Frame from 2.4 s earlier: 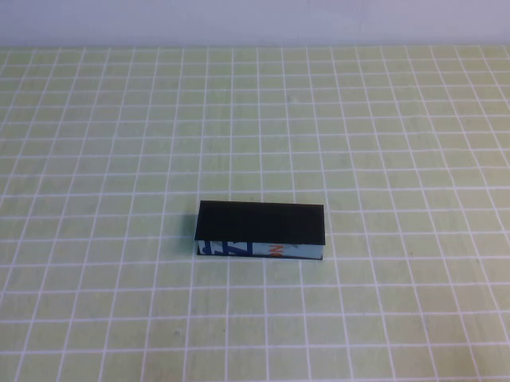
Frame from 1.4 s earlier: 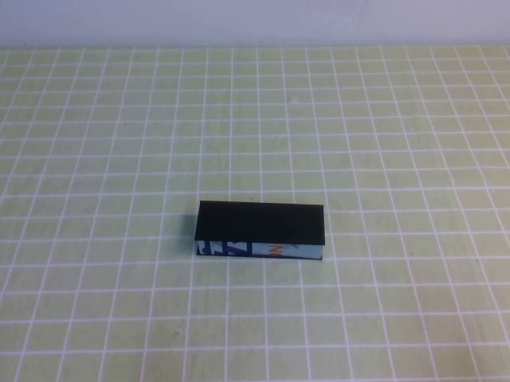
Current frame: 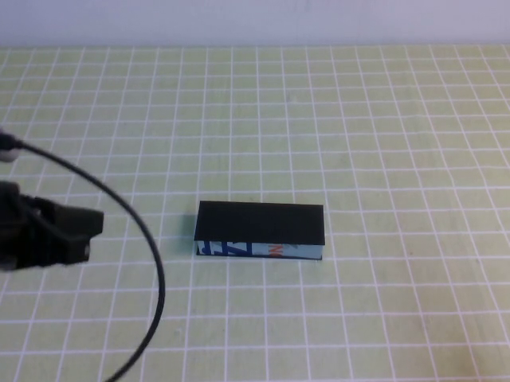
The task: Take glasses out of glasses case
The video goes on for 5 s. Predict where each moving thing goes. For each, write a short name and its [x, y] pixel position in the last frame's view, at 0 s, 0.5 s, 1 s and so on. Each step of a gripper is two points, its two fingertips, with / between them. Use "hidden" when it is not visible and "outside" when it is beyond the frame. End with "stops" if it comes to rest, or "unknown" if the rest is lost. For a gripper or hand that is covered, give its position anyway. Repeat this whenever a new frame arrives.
robot's left gripper: [94, 223]/[94, 223] [194, 149]/[195, 149] [233, 173]/[233, 173] [230, 192]/[230, 192] [230, 194]/[230, 194] [230, 193]/[230, 193] [232, 195]/[232, 195] stops
robot's right gripper: outside outside outside outside outside outside outside [489, 264]/[489, 264] [311, 253]/[311, 253] [261, 251]/[267, 228] [257, 246]/[262, 222]

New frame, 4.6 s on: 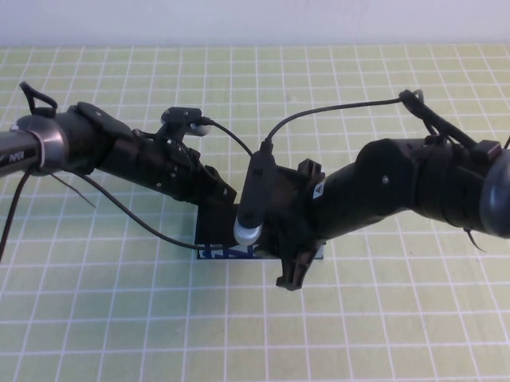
black glasses case with blue patterned sides: [261, 231] [261, 231] [260, 227] [258, 224] [255, 226] [254, 226] [254, 228] [255, 224] [257, 211] [258, 220] [260, 211]
robot's left gripper: [234, 198]/[234, 198] [234, 199]/[234, 199] [234, 199]/[234, 199] [228, 181]/[228, 181] [208, 174]/[208, 174] [211, 220]/[211, 220] [214, 219]/[215, 219] [215, 218]/[215, 218] [215, 218]/[215, 218] [215, 219]/[215, 219] [215, 212]/[215, 212]
robot's right gripper: [260, 251]/[265, 227] [258, 248]/[262, 225] [262, 239]/[264, 224] [257, 209]/[257, 208] [254, 200]/[254, 199] [252, 199]/[253, 198] [241, 193]/[246, 183] [258, 233]/[258, 233] [276, 175]/[276, 175] [275, 192]/[275, 192] [276, 189]/[276, 189]

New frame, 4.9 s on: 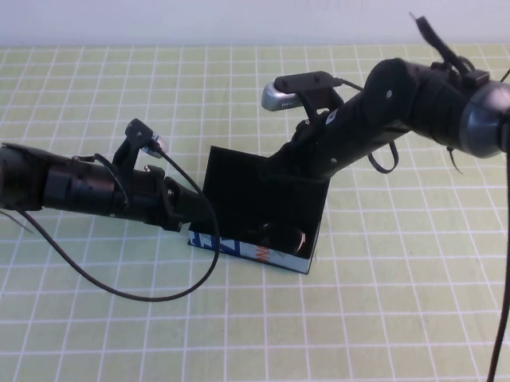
black-framed glasses: [258, 233] [258, 233] [258, 233] [258, 233] [258, 233] [260, 230] [275, 210] [313, 167] [350, 123] [360, 172] [371, 221]
robot's left gripper: [216, 211]/[216, 211] [205, 208]/[205, 208] [205, 206]/[205, 206] [204, 206]/[204, 206] [204, 206]/[204, 206] [204, 206]/[204, 206] [203, 206]/[203, 206] [205, 193]/[205, 193] [191, 127]/[191, 127] stops
robot's right gripper: [276, 180]/[276, 180] [245, 232]/[251, 221] [247, 237]/[254, 219] [253, 230]/[259, 211] [253, 231]/[259, 211] [252, 233]/[258, 214] [255, 227]/[257, 218] [258, 206]/[259, 204] [344, 114]/[346, 113] [393, 214]/[395, 214] [372, 249]/[376, 249]

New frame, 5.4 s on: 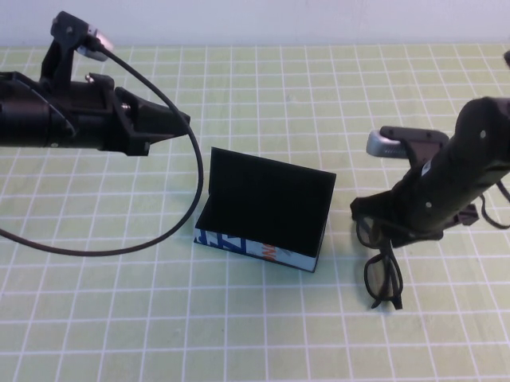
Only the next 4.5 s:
robot's left gripper: [186, 124]/[186, 124] [160, 110]/[160, 110] [39, 204]/[39, 204] [21, 300]/[21, 300] outside outside outside outside outside outside
robot's right gripper: [372, 242]/[389, 243] [456, 270]/[458, 270] outside outside outside outside outside outside stops

